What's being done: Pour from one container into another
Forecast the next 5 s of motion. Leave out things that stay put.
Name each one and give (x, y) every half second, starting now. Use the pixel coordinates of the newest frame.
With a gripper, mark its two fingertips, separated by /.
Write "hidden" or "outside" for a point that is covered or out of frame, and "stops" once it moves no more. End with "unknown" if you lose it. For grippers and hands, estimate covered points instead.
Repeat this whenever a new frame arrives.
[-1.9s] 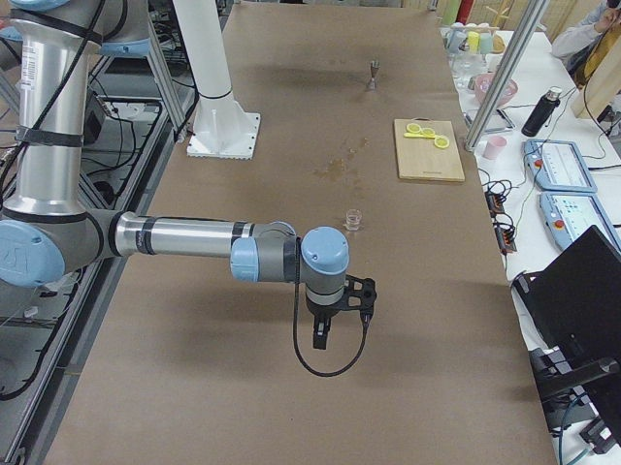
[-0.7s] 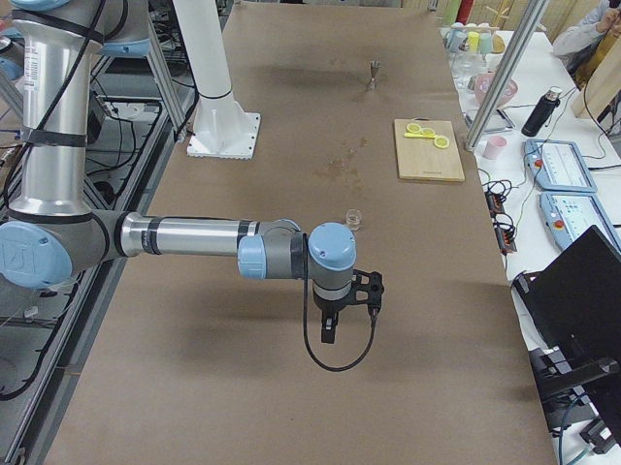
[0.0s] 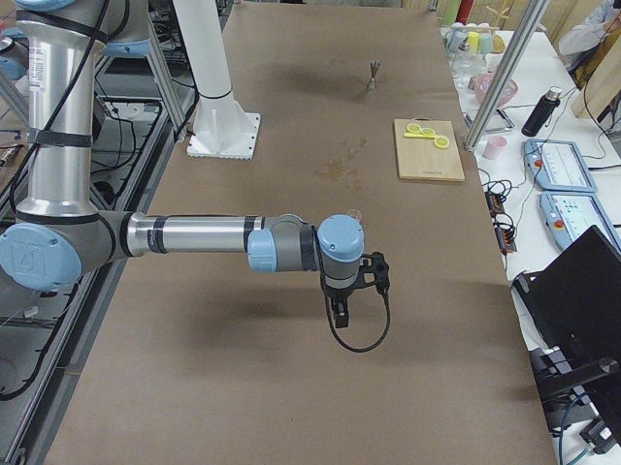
robot's left gripper: outside outside (352, 13)/(355, 23) (333, 41)/(337, 52) (337, 52)/(340, 61) (342, 65)/(344, 75) (352, 70)/(354, 80) (363, 71)/(366, 81) (368, 69)/(372, 79) (372, 70)/(376, 80) (373, 71)/(377, 79)
robot's right gripper: (335, 286)/(340, 320) (337, 277)/(347, 310) (339, 263)/(353, 294) (336, 244)/(353, 273) (323, 235)/(345, 258) (318, 237)/(345, 256) (314, 243)/(342, 260) (328, 248)/(356, 264) (336, 254)/(363, 269) (338, 235)/(364, 248) (342, 226)/(369, 237)

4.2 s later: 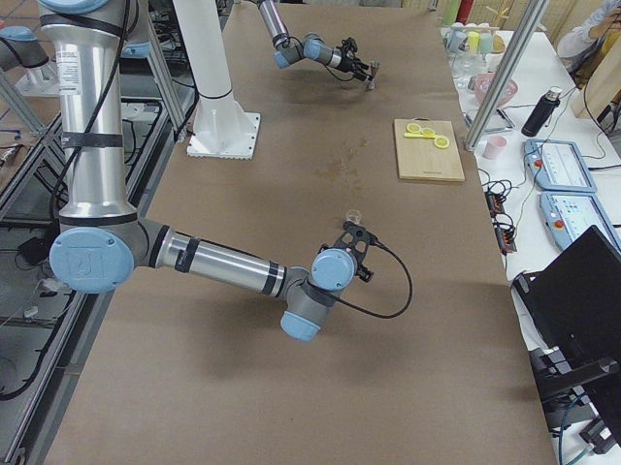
steel jigger: (374, 76) (374, 76) (374, 76) (374, 75) (374, 74) (374, 74) (380, 64) (387, 58) (390, 63) (388, 74) (385, 84)
robot's left gripper: (370, 69)/(374, 79) (372, 70)/(376, 80) (374, 71)/(378, 79) (377, 72)/(379, 78) (377, 73)/(380, 79) (378, 75)/(379, 78) (385, 65)/(387, 67) (391, 59)/(392, 62) (398, 67)/(396, 70) (394, 80)/(392, 83) (392, 89)/(390, 92)
robot's right gripper: (337, 250)/(363, 265) (339, 229)/(365, 241) (344, 227)/(371, 236) (344, 224)/(371, 231) (331, 227)/(359, 234) (330, 231)/(358, 236) (335, 231)/(362, 234) (332, 235)/(358, 235) (332, 234)/(357, 233) (337, 233)/(362, 231) (341, 231)/(367, 230)

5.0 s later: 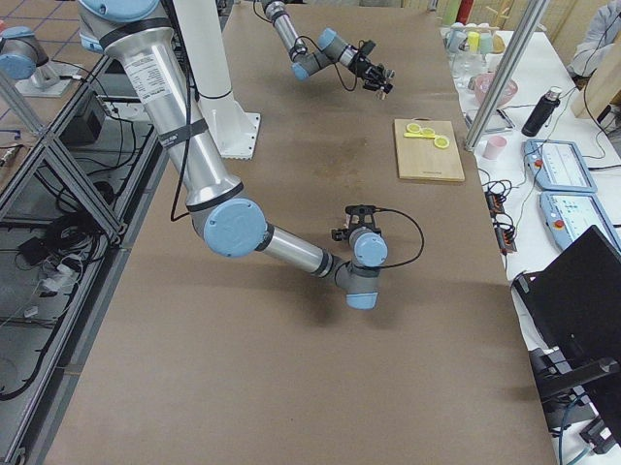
steel jigger: (385, 84) (378, 92) (371, 100) (363, 109) (349, 117) (344, 119) (344, 120) (344, 120) hidden hidden hidden
robot's left gripper: (392, 89)/(390, 92) (390, 91)/(388, 94) (384, 100)/(381, 103) (366, 117)/(363, 119) (355, 121)/(351, 123) (349, 128)/(345, 130) stops
robot's right gripper: (341, 231)/(367, 229) (345, 226)/(370, 225) (344, 224)/(369, 223) (344, 224)/(368, 223) (346, 223)/(367, 223) (350, 223)/(363, 223) (350, 222)/(363, 222) (352, 216)/(366, 217) (366, 194)/(379, 195) (372, 163)/(387, 165) (369, 147)/(383, 149)

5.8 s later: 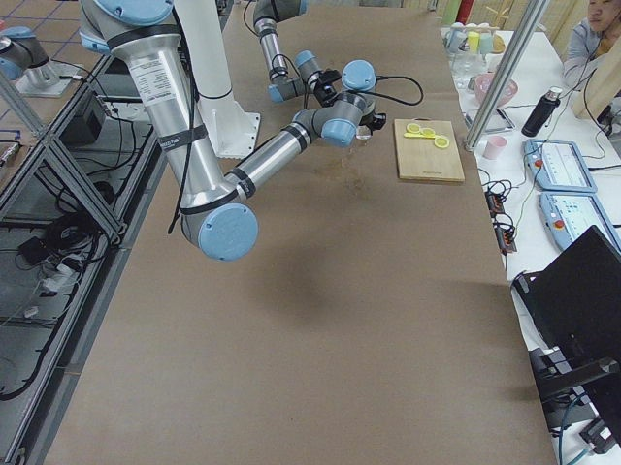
small clear glass cup: (363, 130) (362, 126) (361, 123) (360, 120) (358, 116) (356, 113) (354, 113) (352, 113) (348, 113) stops
robot's right gripper: (357, 133)/(371, 133) (355, 130)/(369, 129) (355, 129)/(369, 129) (353, 122)/(367, 123) (351, 117)/(364, 118) (350, 117)/(363, 118) (347, 118)/(361, 118) (346, 117)/(359, 117) (342, 118)/(355, 118) stops

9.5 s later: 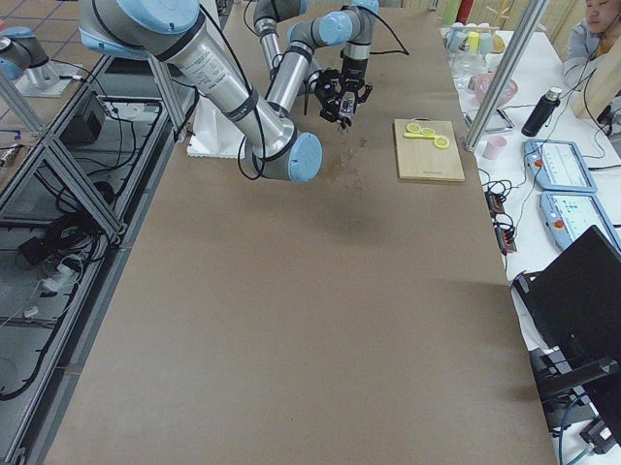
steel jigger: (343, 120) (345, 119) (346, 117) (349, 114) (362, 95) (375, 75) (385, 58) (388, 45) (391, 36) stops
robot's left gripper: (351, 126)/(346, 128) (351, 126)/(346, 128) (351, 126)/(346, 128) (357, 121)/(352, 124) (369, 109)/(365, 111) (387, 77)/(384, 80) (392, 60)/(389, 63) (395, 44)/(392, 47) (400, 39)/(398, 42) stops
robot's right gripper: (340, 113)/(353, 114) (337, 107)/(350, 109) (337, 113)/(351, 114) (345, 122)/(359, 122) (351, 131)/(365, 131) (357, 139)/(371, 140) (354, 153)/(368, 154) (356, 175)/(369, 177) (358, 192)/(371, 194) stops

